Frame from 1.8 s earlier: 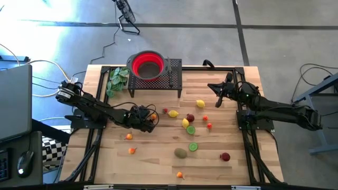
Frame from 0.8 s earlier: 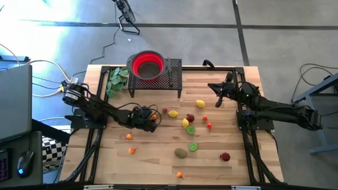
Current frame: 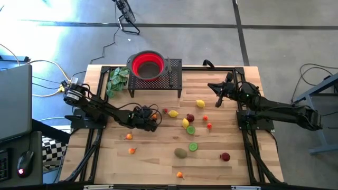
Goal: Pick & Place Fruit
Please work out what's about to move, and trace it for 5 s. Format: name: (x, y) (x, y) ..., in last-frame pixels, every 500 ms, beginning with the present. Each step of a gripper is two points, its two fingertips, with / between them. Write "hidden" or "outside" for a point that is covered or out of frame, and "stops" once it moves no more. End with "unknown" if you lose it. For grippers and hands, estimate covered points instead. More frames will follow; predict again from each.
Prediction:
orange-red cherry: (154, 116) (154, 116) (153, 116) (153, 116) (153, 115) (153, 110) (151, 102) (148, 87) (142, 66) (146, 62) (147, 63)
robot's left gripper: (150, 113)/(157, 119) (151, 113)/(156, 118) (152, 114)/(156, 118) (152, 115)/(155, 118) (153, 114)/(156, 117) (154, 109)/(157, 112) (150, 100)/(153, 104) (147, 85)/(150, 88) (141, 64)/(144, 67) (145, 61)/(149, 63) (147, 62)/(150, 65)

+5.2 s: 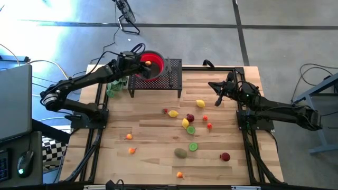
orange-red cherry: (148, 63) (149, 65) (150, 65) (151, 65) (153, 66) stops
robot's left gripper: (147, 63)/(150, 65) (148, 65)/(152, 68) (149, 66)/(153, 68) (151, 65)/(154, 67) (150, 64)/(155, 67) (148, 59)/(154, 63) (148, 60)/(153, 64) (149, 70)/(153, 76) (153, 88)/(155, 95) (145, 111)/(147, 118) (128, 125)/(132, 132)

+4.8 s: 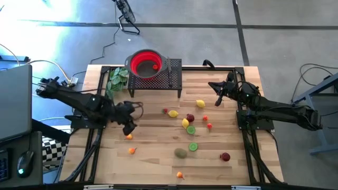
robot's left gripper: (133, 119)/(136, 125) (127, 130)/(130, 137) (124, 136)/(127, 143) (122, 136)/(125, 143) (123, 135)/(126, 141) (125, 133)/(128, 140) (125, 133)/(128, 140) (125, 134)/(128, 140) (126, 136)/(127, 139) (127, 138)/(127, 139) (127, 140)/(127, 140)

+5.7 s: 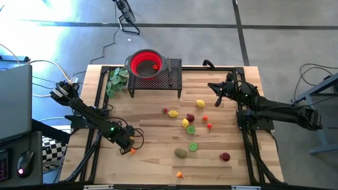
yellow-orange cherry: (130, 137) (133, 138) (138, 134) (144, 125) (152, 115) (160, 104) (158, 82) (150, 60) (149, 57) (151, 62) (152, 66)
robot's left gripper: (127, 140)/(127, 140) (128, 141)/(128, 141) (133, 137)/(133, 137) (142, 129)/(142, 129) (153, 121)/(153, 121) (158, 109)/(158, 109) (154, 84)/(154, 84) (146, 63)/(146, 63) (147, 63)/(147, 63) (148, 65)/(148, 65) (149, 66)/(149, 66)

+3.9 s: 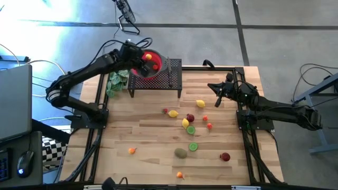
orange-red cherry: (155, 67) (155, 67) (155, 67) (155, 67) hidden (148, 62) stops
yellow-orange cherry: (148, 56) (150, 61) (152, 65) (154, 70) (144, 73) hidden hidden (141, 74) stops
robot's left gripper: (146, 62)/(146, 62) (148, 65)/(148, 65) (149, 66)/(149, 66) (148, 65)/(149, 66) (148, 60)/(150, 62) (151, 75)/(151, 75) (155, 100)/(155, 100) (160, 111)/(160, 111) (159, 111)/(160, 114) (157, 107)/(160, 114) (159, 111)/(161, 117)

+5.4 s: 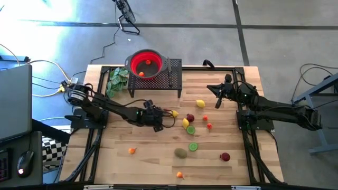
red strawberry: (165, 111) (165, 111) (165, 111) (165, 111) (165, 111) (165, 111) (164, 110) (164, 110) (164, 110) (166, 108) (164, 100)
robot's left gripper: (160, 109)/(162, 115) (161, 108)/(163, 113) (162, 110)/(164, 115) (162, 110)/(164, 116) (162, 110)/(164, 115) (163, 112)/(163, 114) (163, 113)/(163, 113) (163, 113)/(163, 113) (163, 113)/(163, 113) (165, 110)/(165, 110) (162, 103)/(162, 103)

